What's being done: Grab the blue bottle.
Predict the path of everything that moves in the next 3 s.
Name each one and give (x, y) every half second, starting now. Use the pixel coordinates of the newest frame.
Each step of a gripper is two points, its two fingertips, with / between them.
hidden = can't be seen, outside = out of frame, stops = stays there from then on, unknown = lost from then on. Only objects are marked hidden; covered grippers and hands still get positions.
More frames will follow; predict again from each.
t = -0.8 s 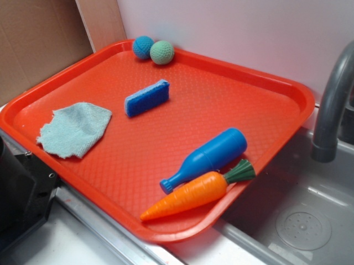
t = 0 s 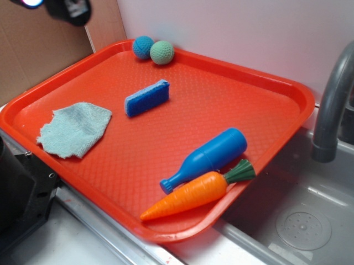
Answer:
blue bottle: (207, 159) (207, 159) (207, 159) (207, 159) (198, 154) (186, 141) (147, 99)
robot's right gripper: (36, 2)/(69, 14) (73, 32)/(109, 40) (75, 32)/(111, 40) (134, 79)/(177, 93) (178, 134)/(221, 150) (187, 141)/(219, 155) (146, 86)/(171, 98)

